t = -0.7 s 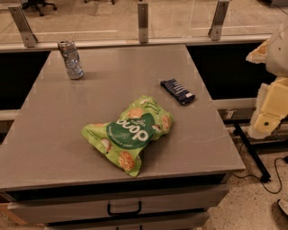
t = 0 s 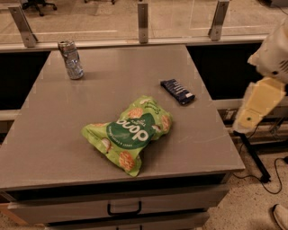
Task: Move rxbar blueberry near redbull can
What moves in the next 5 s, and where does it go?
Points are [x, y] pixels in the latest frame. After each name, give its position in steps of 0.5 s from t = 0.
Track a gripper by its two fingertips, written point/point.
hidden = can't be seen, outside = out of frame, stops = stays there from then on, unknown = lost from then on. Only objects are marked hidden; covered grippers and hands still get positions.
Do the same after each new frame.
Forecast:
dark blue rxbar snack bar: [178, 92] [178, 92] [178, 92] [178, 92] [178, 92] [178, 92] [178, 92] [178, 92] [176, 91] [174, 90] [176, 85]
gripper with yellow fingers: [238, 129]/[249, 61] [215, 120]/[234, 66] [191, 110]/[219, 71] [175, 102]/[211, 73] [173, 96]/[216, 71] [171, 93]/[217, 72] [167, 96]/[209, 77] [163, 98]/[201, 83] [164, 97]/[191, 86] [168, 95]/[184, 87] [171, 91]/[182, 84]

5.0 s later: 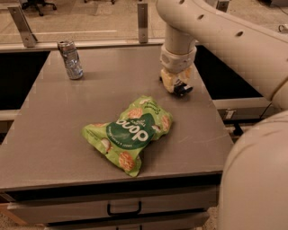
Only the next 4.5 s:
dark blue rxbar snack bar: [176, 85] [152, 82] [137, 80] [131, 78] [121, 77] [109, 76] [97, 75] [94, 82] [95, 87] [95, 87]
gripper with yellow fingers: [171, 91]/[182, 84] [149, 87]/[158, 80] [135, 84]/[143, 76] [129, 82]/[136, 75] [119, 79]/[126, 73] [107, 76]/[115, 70] [96, 73]/[103, 68] [88, 77]/[99, 70] [94, 74]/[124, 61] [102, 69]/[145, 52]

